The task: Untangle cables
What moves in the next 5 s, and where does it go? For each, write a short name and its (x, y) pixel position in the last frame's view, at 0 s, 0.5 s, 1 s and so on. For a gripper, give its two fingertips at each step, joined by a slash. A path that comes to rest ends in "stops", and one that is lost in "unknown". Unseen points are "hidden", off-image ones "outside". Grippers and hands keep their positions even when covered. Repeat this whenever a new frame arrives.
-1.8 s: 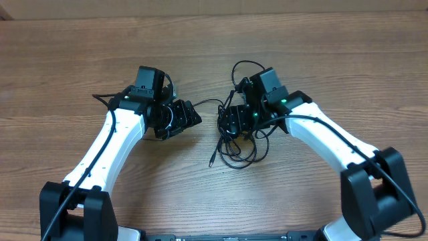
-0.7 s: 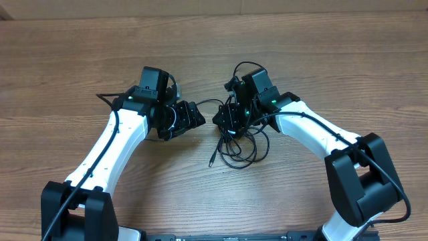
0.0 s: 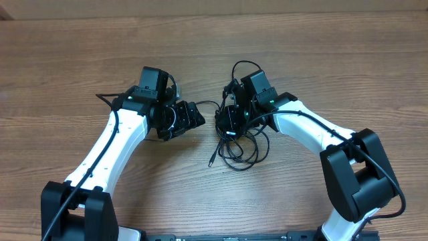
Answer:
black cable with silver plugs: (230, 132) (220, 129) (215, 128) (214, 129) (214, 133) (214, 133) (218, 125) (209, 121) (203, 120) (221, 121) (225, 118)
black USB cable: (237, 143) (227, 138) (221, 137) (220, 138) (219, 141) (218, 142) (220, 134) (209, 130) (203, 128) (224, 130) (223, 127)
thin black cable: (239, 142) (227, 136) (221, 136) (221, 137) (220, 140) (217, 139) (217, 131) (205, 128) (197, 127) (216, 129) (219, 129)
robot's left gripper: (185, 130)/(204, 121) (194, 130)/(208, 124) (208, 122)/(218, 119) (214, 120)/(214, 120) (217, 122)/(217, 121) (215, 121)/(215, 121) (207, 115)/(207, 115) (197, 118)/(197, 118) (198, 111)/(198, 111) (223, 108)/(223, 108) (226, 108)/(226, 108)
robot's right gripper: (219, 123)/(219, 123) (215, 114)/(215, 114) (210, 110)/(210, 110) (210, 109)/(210, 109) (220, 112)/(220, 112) (226, 118)/(226, 118) (245, 129)/(245, 129) (267, 120)/(267, 120) (238, 103)/(250, 108) (227, 104)/(242, 111) (246, 110)/(252, 112)

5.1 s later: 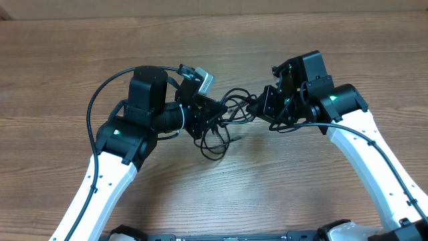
black cable with silver plugs: (226, 117) (227, 114) (228, 112) (217, 106) (203, 102) (200, 102) (201, 98) (221, 106) (236, 103) (239, 96) (219, 93)
black USB cable: (223, 126) (223, 124) (222, 122) (219, 120) (212, 120) (205, 115) (203, 108) (219, 117) (237, 122) (253, 122) (247, 129)
thin black cable: (219, 129) (218, 126) (217, 124) (215, 122) (209, 121) (202, 117) (199, 112) (215, 120) (232, 124) (248, 124) (238, 124)
robot's left gripper: (225, 108)/(225, 108) (232, 101)/(232, 102) (237, 98)/(237, 98) (202, 93)/(202, 93) (172, 87)/(172, 87) (184, 87)/(184, 87) (197, 80)/(197, 80) (219, 92)/(219, 92) (239, 92)/(239, 92) (214, 84)/(214, 84) (188, 72)/(188, 73)
robot's right gripper: (250, 111)/(250, 111) (246, 109)/(255, 113) (250, 111)/(250, 111) (239, 118)/(239, 118) (243, 114)/(243, 114) (241, 113)/(255, 117) (240, 110)/(260, 119) (233, 104)/(255, 109) (249, 93)/(277, 104) (265, 98)/(294, 112) (282, 105)/(314, 120)

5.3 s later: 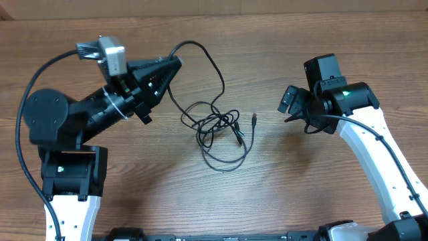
black cable with silver plugs: (199, 92) (197, 84) (196, 76) (195, 74) (196, 69) (203, 62) (186, 58) (152, 57) (164, 57) stops
black USB cable: (225, 139) (222, 137) (219, 136) (218, 138) (218, 139) (222, 141) (215, 142) (200, 142) (200, 142) (198, 141) (197, 138)
thin black cable: (212, 126) (209, 124) (207, 123) (206, 123) (206, 122) (210, 125) (206, 126) (193, 124) stops
robot's left gripper: (178, 62)/(178, 62) (170, 49)/(170, 50) (171, 41)/(171, 41) (176, 41)/(176, 41) (180, 27)/(180, 27) (188, 24)/(188, 24) (156, 14)/(156, 14) (125, 11)/(125, 11) (127, 12)/(127, 12) (138, 14)/(138, 14) (129, 13)/(129, 13)
robot's right gripper: (285, 105)/(316, 120) (231, 93)/(253, 97) (212, 100)/(238, 100) (222, 114)/(249, 118) (218, 97)/(245, 96) (206, 109)/(233, 106) (251, 118)/(281, 122) (242, 114)/(265, 117) (206, 127)/(226, 117) (197, 117)/(204, 110) (222, 127)/(222, 127)

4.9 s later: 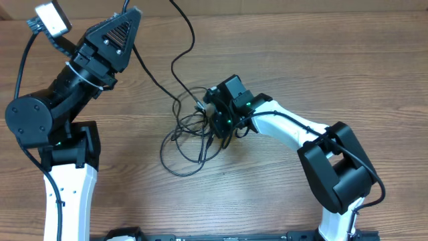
black cable with silver plugs: (169, 59) (147, 60) (126, 61) (92, 71) (69, 107) (60, 132) (54, 147) (52, 152) stops
black USB cable: (192, 139) (215, 131) (244, 124) (272, 111) stops
thin black cable: (191, 125) (207, 125) (226, 120) (251, 110) stops
robot's left gripper: (135, 14)/(135, 14) (94, 5)/(94, 5) (62, 3)/(62, 3) (43, 28)/(43, 28) (23, 69)/(23, 68) outside outside (14, 163)/(21, 130) (128, 92)/(155, 86) (206, 86)/(230, 93) (239, 92)/(261, 104)
robot's right gripper: (215, 126)/(215, 126) (250, 122)/(250, 122) (289, 120)/(289, 120) (325, 120)/(325, 120) (322, 119)/(322, 119) (318, 118)/(318, 119) (316, 118)/(317, 118) (310, 115)/(320, 119) (295, 113)/(319, 125) (288, 114)/(310, 126) (286, 111)/(307, 123)

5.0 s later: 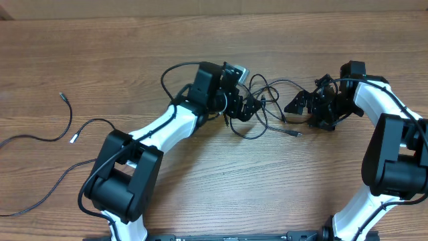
black USB cable: (272, 108) (272, 108) (272, 108) (271, 108) (270, 109) (266, 96) (252, 49) (246, 84) (241, 100) (274, 120) (278, 132)
thin black cable: (251, 109) (251, 109) (251, 109) (251, 109) (249, 109) (241, 100) (216, 70) (211, 96) (211, 106) (239, 121) (246, 124)
robot's left gripper: (239, 92)/(261, 104) (238, 98)/(255, 105) (241, 101)/(250, 105) (237, 99)/(243, 102) (240, 97)/(240, 97) (239, 92)/(239, 92) (220, 33)/(220, 33) (217, 56)/(217, 56) (231, 77)/(231, 77) (263, 96)/(263, 96) (229, 82)/(229, 82)
robot's right gripper: (286, 111)/(307, 123) (286, 111)/(307, 122) (286, 110)/(306, 122) (286, 110)/(306, 122) (286, 110)/(306, 121) (288, 114)/(309, 125) (288, 116)/(310, 128) (282, 111)/(300, 123) (270, 102)/(288, 102) (253, 104)/(277, 101) (267, 104)/(296, 103)

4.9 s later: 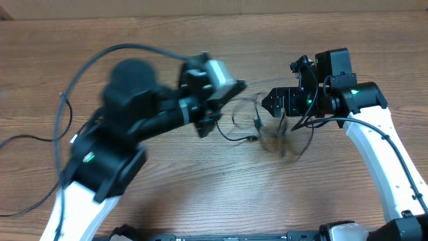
thin black cable: (246, 124) (244, 125) (244, 125) (244, 125) (244, 125) (244, 125) (244, 125) (243, 125) (243, 125) (243, 125) (249, 133)
robot's left gripper: (242, 85)/(242, 85) (206, 82)/(211, 88) (207, 92)/(226, 107) (224, 108)/(242, 117) (241, 124)/(258, 133) (241, 125)/(259, 132) (226, 110)/(250, 120) (237, 107)/(259, 121) (235, 109)/(256, 123) (241, 117)/(257, 129) (246, 125)/(246, 125)
robot's right gripper: (265, 104)/(294, 103) (269, 104)/(299, 103) (271, 104)/(302, 103) (279, 100)/(311, 105) (280, 101)/(312, 106) (280, 101)/(313, 107) (281, 102)/(313, 107) stops

